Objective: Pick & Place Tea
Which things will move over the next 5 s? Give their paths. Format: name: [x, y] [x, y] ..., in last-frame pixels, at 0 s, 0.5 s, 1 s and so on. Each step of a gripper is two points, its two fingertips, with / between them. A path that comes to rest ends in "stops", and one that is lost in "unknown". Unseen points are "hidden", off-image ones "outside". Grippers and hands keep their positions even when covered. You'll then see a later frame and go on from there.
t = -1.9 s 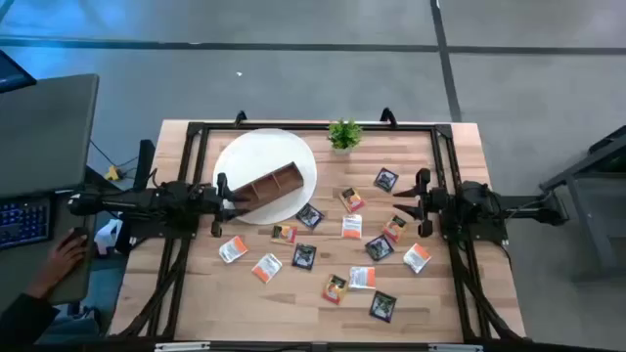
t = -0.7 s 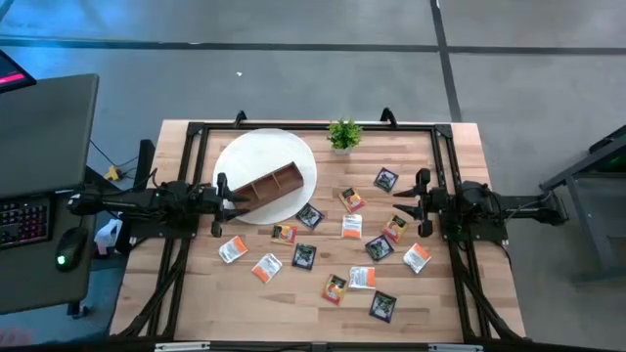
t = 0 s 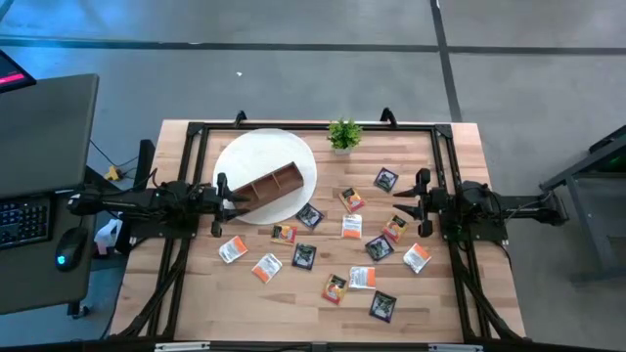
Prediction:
yellow and red tea bag: [351, 199] [351, 199] [351, 199] [351, 199] [351, 199] [351, 199] [351, 199] [351, 199] [335, 188] [318, 177] [291, 171]
robot's left gripper: [251, 202]/[250, 211] [251, 202]/[250, 211] [251, 204]/[250, 213] [248, 221]/[244, 229] [249, 215]/[246, 223] [250, 211]/[247, 219] [250, 206]/[249, 214] [250, 207]/[249, 214] [250, 213]/[248, 219] [251, 204]/[250, 210] [245, 182]/[245, 189]
robot's right gripper: [393, 205]/[393, 196] [393, 205]/[393, 196] [393, 205]/[393, 196] [395, 202]/[394, 194] [403, 190]/[402, 181] [387, 189]/[390, 175] [358, 196]/[360, 183] [345, 198]/[347, 186] [346, 195]/[346, 194] [319, 165]/[320, 165] [283, 164]/[283, 164]

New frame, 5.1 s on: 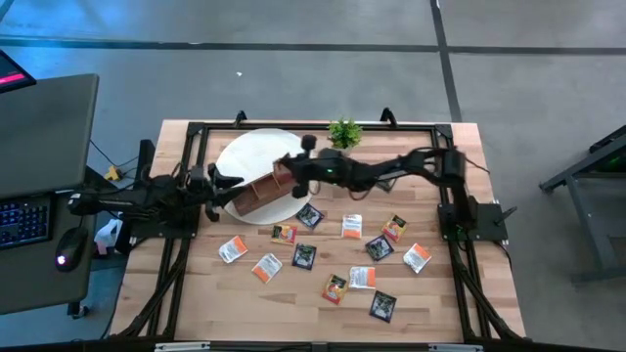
dark tea bag: [386, 179] [386, 179] [386, 179] [386, 179] [386, 179] [386, 179] [386, 179] [385, 178] [383, 177] hidden [274, 176]
robot's right gripper: [277, 161]/[277, 161] [279, 163]/[279, 163] [278, 168]/[278, 163] [289, 168]/[288, 162] [349, 176]/[348, 172] [367, 191]/[363, 180] [386, 185]/[380, 176] [383, 185]/[375, 177] [385, 183]/[379, 179] [361, 191]/[360, 190] [278, 173]/[278, 172]

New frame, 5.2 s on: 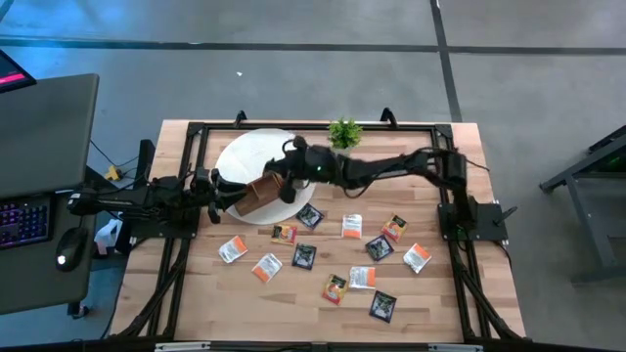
dark tea bag: [274, 176] [265, 183] [258, 189] [253, 194] [252, 194] [253, 193] [255, 192] stops
robot's left gripper: [246, 186]/[247, 193] [246, 186]/[247, 192] [246, 185]/[246, 192] [247, 188]/[247, 194] [245, 188]/[249, 192] [238, 185]/[244, 189] [240, 191]/[247, 194] [239, 182]/[246, 185] [250, 182]/[256, 185] [251, 181]/[255, 183] [255, 179]/[256, 179]
robot's right gripper: [266, 166]/[266, 166] [264, 176]/[264, 176] [261, 178]/[264, 173] [258, 191]/[261, 182] [265, 194]/[266, 188] [265, 194]/[266, 190] [264, 189]/[264, 189] [266, 191]/[266, 191] stops

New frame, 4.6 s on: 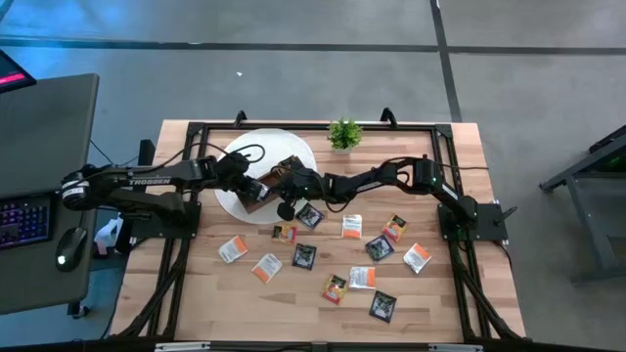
dark tea bag: [304, 256] [304, 256] [304, 256] [304, 256] [304, 256] [302, 257] [301, 258] [298, 242] [279, 218] [253, 197] [252, 193]
robot's left gripper: [252, 181]/[255, 183] [255, 177]/[255, 177] [246, 177]/[246, 177] [248, 179]/[250, 182] [255, 181]/[259, 187] [267, 198]/[269, 206] [265, 204]/[268, 211] [266, 204]/[268, 211] [262, 199]/[264, 206] [248, 168]/[252, 175] [245, 170]/[249, 177]
robot's right gripper: [270, 189]/[270, 189] [269, 188]/[269, 188] [274, 185]/[274, 185] [294, 211]/[293, 205] [311, 228]/[309, 217] [306, 252]/[304, 241] [310, 252]/[309, 251] [304, 229]/[304, 229] [270, 198]/[270, 198] [253, 186]/[253, 186] [255, 178]/[255, 178]

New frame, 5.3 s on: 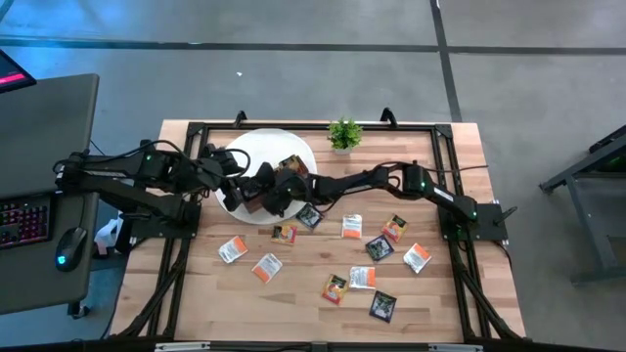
dark tea bag: [310, 216] [310, 216] hidden [310, 216] [310, 216] [310, 216] [311, 216] [316, 219] [319, 234] stops
robot's left gripper: [245, 169]/[249, 177] [247, 179]/[251, 186] [246, 187]/[248, 196] [246, 199]/[248, 207] [252, 203]/[256, 210] stops
robot's right gripper: [253, 185]/[252, 184] [257, 191]/[255, 185] [287, 198]/[283, 191] [320, 234]/[318, 229] [313, 234]/[311, 229] [302, 219]/[298, 206] [306, 212]/[303, 201] [318, 220]/[318, 220] [314, 231]/[313, 227] [317, 236]/[313, 226] [320, 231]/[319, 230]

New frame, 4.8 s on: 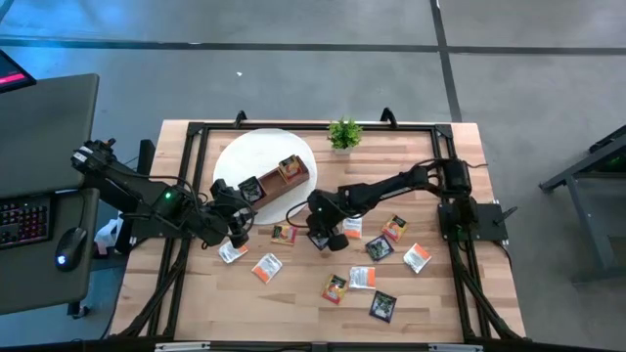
dark tea bag: [320, 237] [309, 228] [265, 205] [251, 193] stops
dark tea bag: [379, 247] [379, 247] [379, 247] [379, 247] [379, 247] [379, 247] [379, 247] [379, 247] [379, 247] [378, 249] [366, 248]
robot's right gripper: [322, 234]/[319, 228] [298, 221]/[298, 220] [257, 195]/[257, 195] [248, 186]/[248, 185] [247, 192]/[246, 187] [274, 196]/[271, 188] [351, 182]/[349, 175] [371, 233]/[367, 224] [373, 259]/[366, 249] [374, 257]/[369, 247] [348, 248]/[347, 248]

